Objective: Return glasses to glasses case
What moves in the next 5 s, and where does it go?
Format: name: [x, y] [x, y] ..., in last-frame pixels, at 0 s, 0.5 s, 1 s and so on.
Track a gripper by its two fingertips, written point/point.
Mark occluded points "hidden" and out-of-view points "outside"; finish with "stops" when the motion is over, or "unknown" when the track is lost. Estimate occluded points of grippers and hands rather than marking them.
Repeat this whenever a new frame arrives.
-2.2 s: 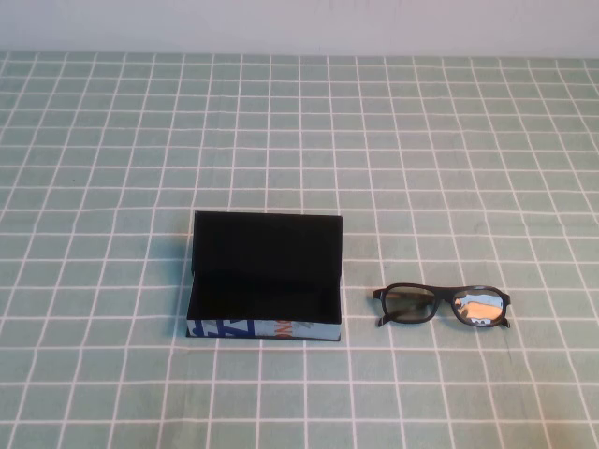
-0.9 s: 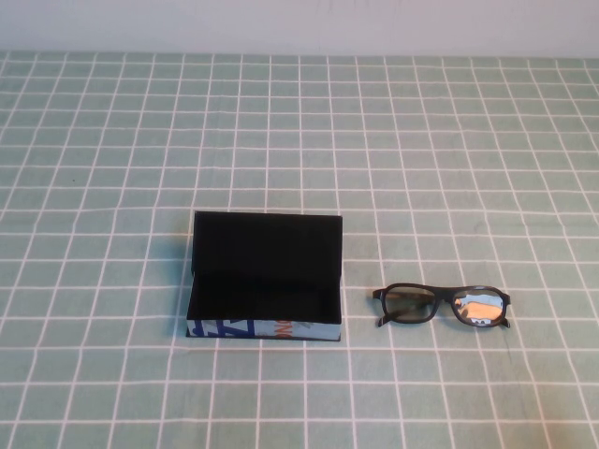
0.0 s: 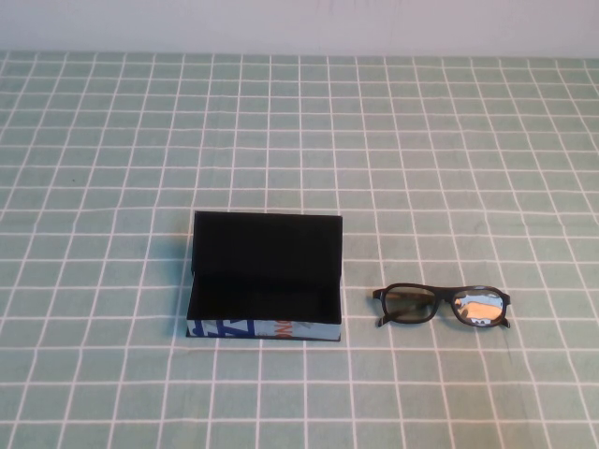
black-framed glasses: [443, 305] [443, 305] [443, 305] [443, 305] [443, 305] [443, 305] [445, 302] [448, 297] [432, 290] [339, 275] [282, 278]
robot's left gripper: outside outside outside outside [109, 286]/[109, 286] [150, 295]/[150, 295] [151, 296]/[151, 296] [153, 301]/[154, 301] [151, 304]/[152, 304] [146, 296]/[146, 296] [134, 302]/[134, 302]
robot's right gripper: outside outside outside [589, 254]/[589, 254] [521, 275]/[522, 275] [448, 287]/[449, 283] [442, 295]/[443, 258] [436, 307]/[437, 288] [445, 282]/[445, 280] [338, 232]/[339, 231] [274, 281]/[274, 280]

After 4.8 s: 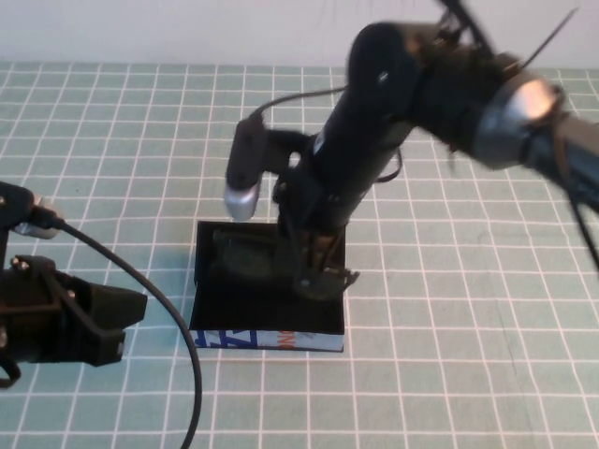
black-framed glasses: [284, 266] [280, 295] [275, 307] [272, 310] [272, 310] [272, 310] [272, 314] [272, 317] [270, 305] hidden hidden
black and blue glasses case: [269, 286] [270, 286] [271, 286] [271, 286] [271, 286] [271, 286] [271, 293] [269, 296] [263, 308] stops
robot's left gripper: [136, 299]/[137, 300] [134, 302]/[134, 302] [137, 310]/[138, 310] [240, 363]/[240, 363] [241, 355]/[241, 355] [238, 349]/[239, 349] [238, 349]/[239, 349] [239, 349]/[239, 349] [236, 342]/[236, 342] [249, 400]/[249, 401] [110, 302]/[110, 302]
robot's right gripper: [278, 255]/[279, 254] [273, 288]/[273, 286] [259, 261]/[263, 242] [281, 159]/[281, 159] [286, 217]/[286, 217] [272, 196]/[272, 196] [281, 218]/[281, 218] [254, 226]/[254, 226] [252, 277]/[252, 277] [254, 235]/[254, 235] [346, 52]/[346, 52]

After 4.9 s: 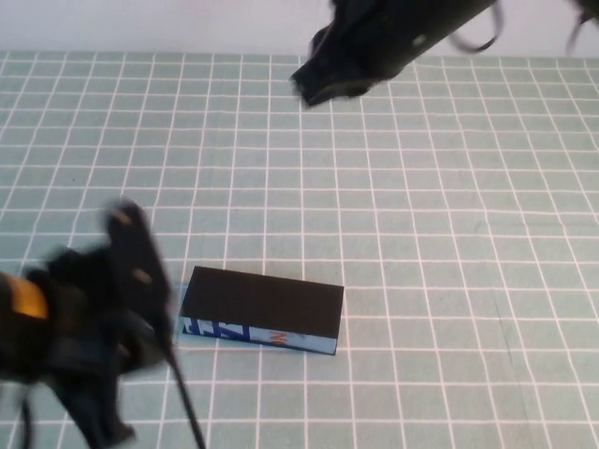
robot's left gripper: [163, 359]/[163, 359] outside outside outside outside outside outside outside stops
robot's right gripper: [313, 92]/[313, 92] outside outside outside outside outside outside outside outside outside outside

